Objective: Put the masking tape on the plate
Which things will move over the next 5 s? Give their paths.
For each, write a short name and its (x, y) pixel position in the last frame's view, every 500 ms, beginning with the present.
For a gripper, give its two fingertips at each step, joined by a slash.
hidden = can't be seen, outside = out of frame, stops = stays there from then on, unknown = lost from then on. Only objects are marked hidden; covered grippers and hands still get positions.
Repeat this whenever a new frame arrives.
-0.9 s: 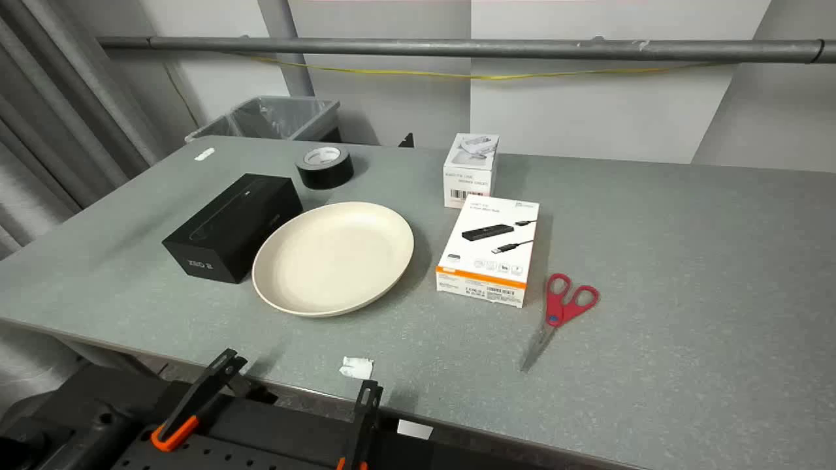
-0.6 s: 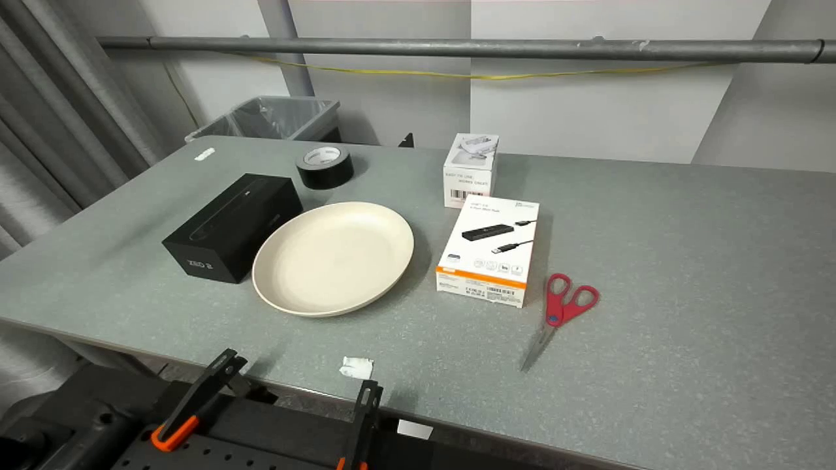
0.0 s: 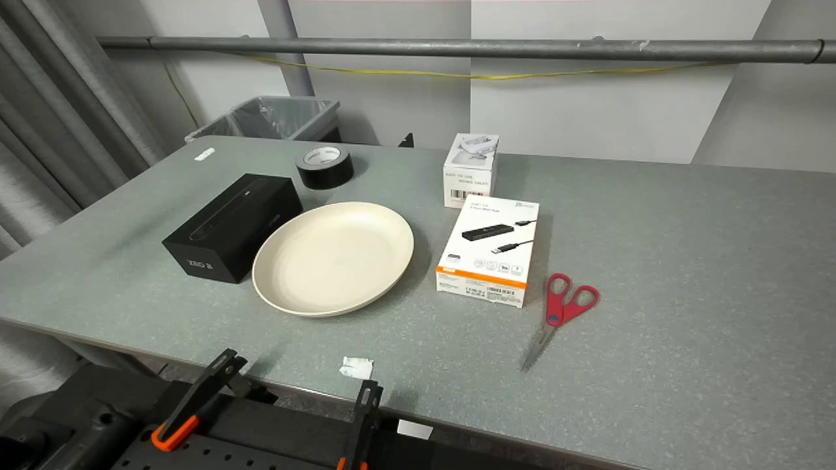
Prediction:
black tape roll: (324, 167) (324, 167) (324, 167) (324, 167) (324, 167) (324, 167) (324, 167) (324, 167) (319, 152) (313, 133) (320, 178)
robot gripper: outside (235, 23)/(287, 32) (231, 21)/(285, 30) (270, 74)/(315, 84) (298, 112)/(336, 122) (307, 126)/(342, 137) (312, 147)/(347, 156) (326, 161)/(354, 169) (328, 149)/(347, 155) (327, 132)/(336, 136) (337, 177)/(348, 182)

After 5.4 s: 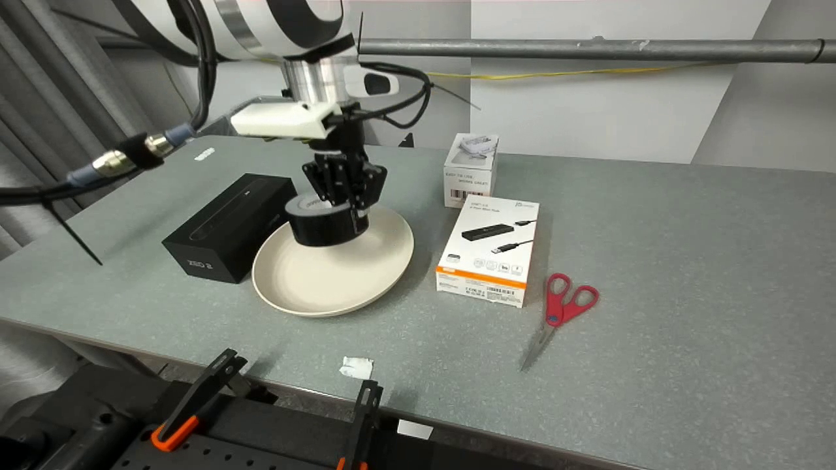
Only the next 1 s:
black tape roll: (327, 218) (334, 244) (336, 245)
robot gripper: (346, 217)/(359, 222) (352, 241)/(368, 247) (338, 228)/(379, 238)

